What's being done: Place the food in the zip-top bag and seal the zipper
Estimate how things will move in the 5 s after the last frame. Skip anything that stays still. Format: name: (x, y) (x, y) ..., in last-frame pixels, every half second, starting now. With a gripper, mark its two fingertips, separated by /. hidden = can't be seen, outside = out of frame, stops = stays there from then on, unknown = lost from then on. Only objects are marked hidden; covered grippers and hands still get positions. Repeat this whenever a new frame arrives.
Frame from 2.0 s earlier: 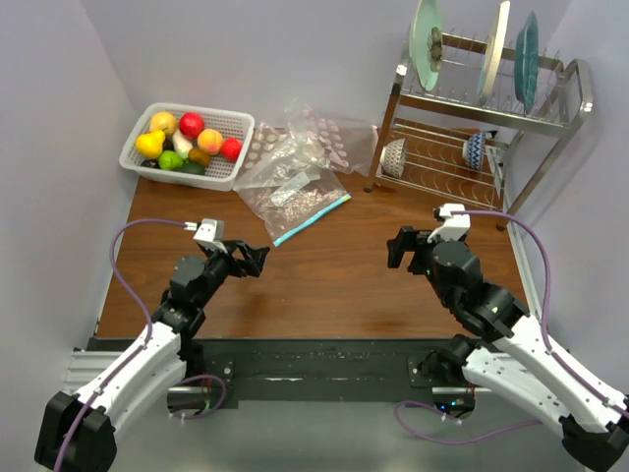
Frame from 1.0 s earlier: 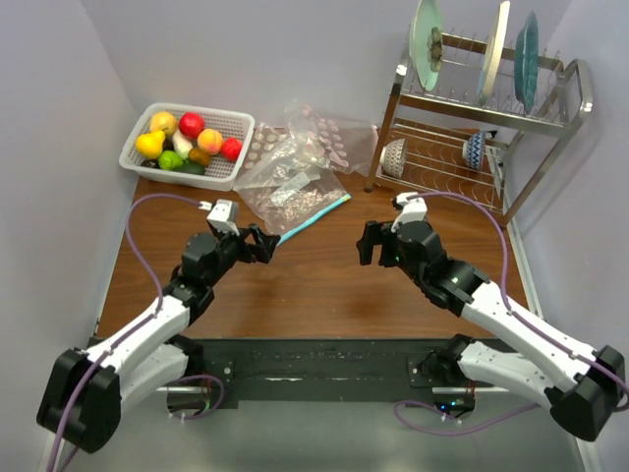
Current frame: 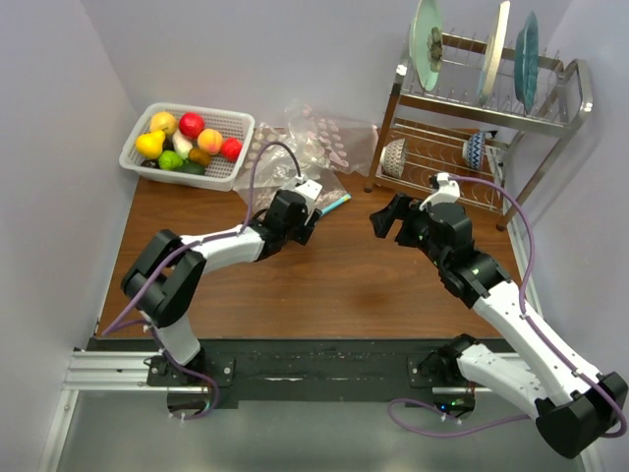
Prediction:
clear zip-top bag with blue zipper: (292, 192) (292, 192) (292, 192) (289, 190) (291, 190) (296, 191) (307, 191) (313, 192) (316, 194) (313, 198) (313, 201)
robot's left gripper: (283, 215)/(305, 227) (285, 219)/(299, 228) (284, 223)/(298, 232) (287, 224)/(291, 226) (291, 227)/(291, 227) (305, 221)/(305, 221) (318, 217)/(318, 217) (321, 215)/(321, 215) (319, 220)/(319, 220) (316, 220)/(320, 222) (305, 217)/(326, 227)
robot's right gripper: (372, 216)/(401, 221) (372, 217)/(401, 222) (372, 217)/(401, 223) (372, 218)/(402, 223) (363, 226)/(391, 232) (347, 229)/(367, 236) (336, 225)/(353, 231) (330, 221)/(343, 226) (336, 217)/(336, 217) (332, 207)/(332, 207) (334, 208)/(334, 208)

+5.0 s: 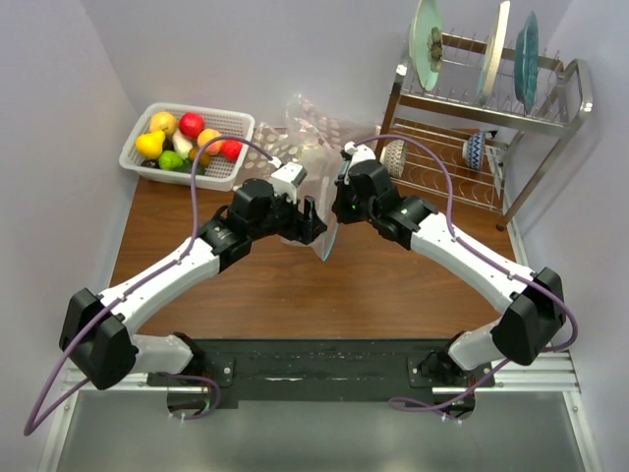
clear zip-top bag with blue zipper: (313, 201) (316, 200) (321, 200) (325, 200) (333, 202) (360, 220) (350, 247) (346, 252) (345, 250) (344, 248) (345, 245)
robot's left gripper: (305, 217)/(326, 227) (303, 196)/(326, 206) (306, 184)/(329, 193) (316, 186)/(321, 188) (316, 186)/(316, 186) (331, 218)/(331, 218) (311, 245)/(311, 245) (311, 239)/(311, 239) (306, 237)/(306, 237) (303, 239)/(303, 239) (296, 241)/(303, 242)
robot's right gripper: (334, 208)/(334, 208) (334, 205)/(334, 205) (332, 203)/(332, 203) (332, 203)/(332, 203) (347, 191)/(347, 191) (355, 197)/(355, 197) (343, 231)/(345, 230) (336, 231)/(338, 230) (338, 229)/(338, 229) (346, 222)/(346, 222) (345, 221)/(345, 221)

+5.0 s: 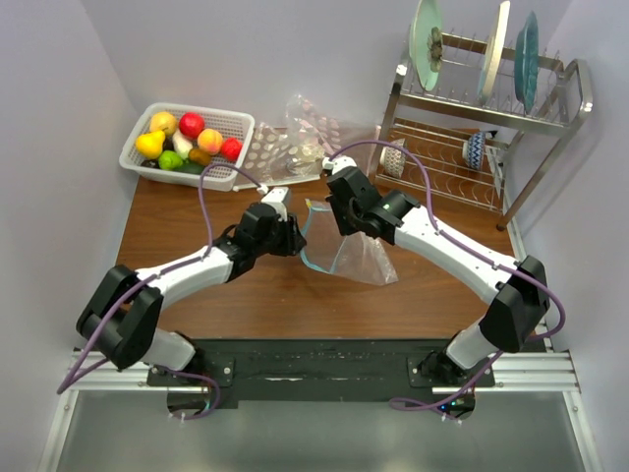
clear zip-top bag with blue zipper: (345, 245) (347, 242) (346, 244) (344, 242) (342, 242) (342, 242) (342, 242) (336, 238) (323, 230) stops
small red fruit: (231, 148) (231, 148) (231, 148) (231, 149) (232, 150) (230, 154) (230, 152) (237, 148) (249, 151) (276, 179) (299, 199)
robot's left gripper: (293, 240)/(305, 242) (277, 228)/(305, 232) (223, 178)/(255, 171) (197, 149)/(226, 136) (209, 164)/(231, 146) (218, 155)/(235, 138) (224, 153)/(236, 141) (220, 126)/(234, 115) (245, 143)/(258, 134) (271, 161)/(283, 157) (303, 184)/(315, 183)
robot's right gripper: (344, 221)/(344, 221) (342, 222)/(342, 222) (340, 224)/(340, 224) (337, 224)/(337, 224) (334, 225)/(334, 225) (335, 225)/(335, 225) (335, 225)/(335, 225) (331, 219)/(331, 219) (319, 213)/(319, 213) (318, 211)/(318, 211) (313, 209)/(313, 209)

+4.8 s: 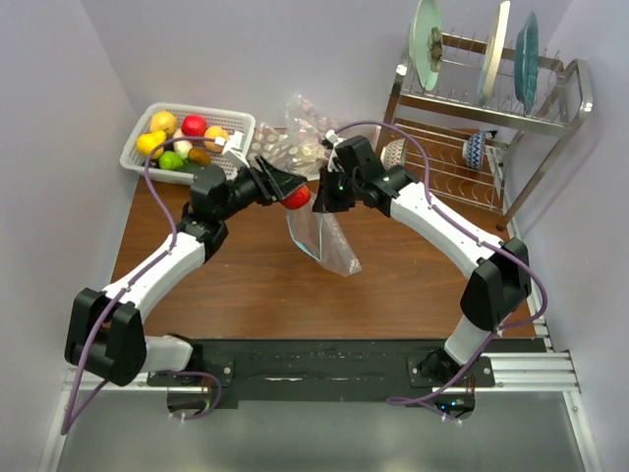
small red fruit: (295, 195) (305, 204) (311, 233) (324, 237) (334, 241) stops
brown kiwi: (200, 156) (200, 156) (200, 156) hidden hidden (200, 156) (201, 157) (201, 157) (201, 157) (203, 157) (216, 149)
robot's left gripper: (294, 181)/(305, 178) (301, 190)/(315, 188) (289, 201)/(316, 199) (278, 161)/(309, 160) (209, 151)/(240, 141) (191, 136)/(221, 125) (179, 156)/(205, 144) (186, 156)/(207, 146) (187, 155)/(205, 146) (192, 154)/(206, 148) (194, 131)/(209, 125)
robot's right gripper: (315, 209)/(315, 209) (316, 207)/(316, 207) (318, 205)/(318, 205) (323, 212)/(323, 212) (328, 212)/(328, 212) stops

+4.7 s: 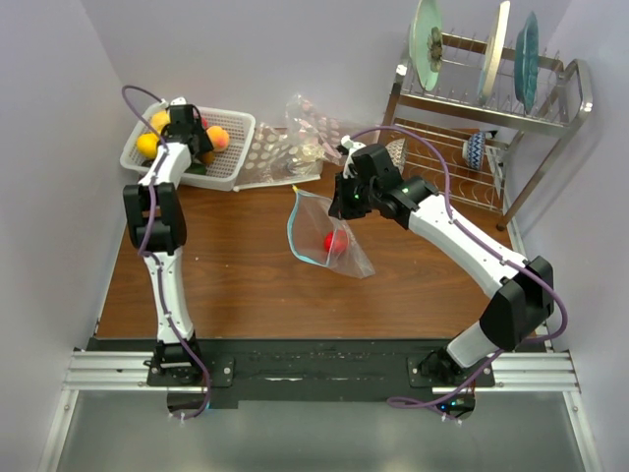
brown kiwi: (204, 155) (227, 143) (253, 137) (297, 180) (315, 230) (330, 247) (341, 251) (348, 254) stops
orange peach: (216, 139) (225, 142) (232, 144) (233, 143) (233, 143) (233, 143) (233, 143) (233, 143) (233, 143) (231, 142) (227, 138)
large red apple: (195, 127) (201, 135) (207, 142) (207, 140) (207, 140) hidden hidden hidden (208, 141) hidden hidden
robot's left gripper: (193, 152)/(207, 146) (196, 111)/(211, 104) (238, 131)/(250, 125) (284, 173)/(295, 171) (297, 206)/(322, 207) (282, 190)/(313, 192) (241, 166)/(271, 160) (224, 154)/(255, 146) (197, 140)/(226, 128) (209, 146)/(236, 136) (221, 152)/(240, 141)

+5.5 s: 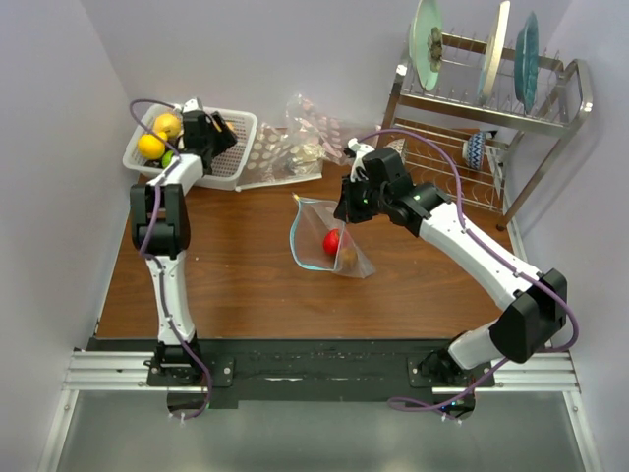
orange peach: (222, 132) (226, 111) (256, 130) (282, 180) (296, 206) (306, 226) (320, 243) (324, 248) stops
robot's left gripper: (217, 146)/(234, 136) (220, 126)/(237, 116) (250, 145)/(267, 139) (278, 191)/(295, 190) (291, 217)/(307, 218) (292, 233)/(315, 235) (287, 212)/(313, 217) (245, 184)/(277, 182) (220, 146)/(253, 145) (191, 152)/(222, 153) (189, 167)/(213, 169)
robot's right gripper: (336, 214)/(336, 214) (333, 214)/(333, 214) (326, 210)/(326, 210) (324, 208)/(324, 208) (324, 205)/(324, 205) (324, 205)/(324, 205) (325, 205)/(325, 205) (331, 210)/(331, 210) (330, 213)/(330, 213) stops

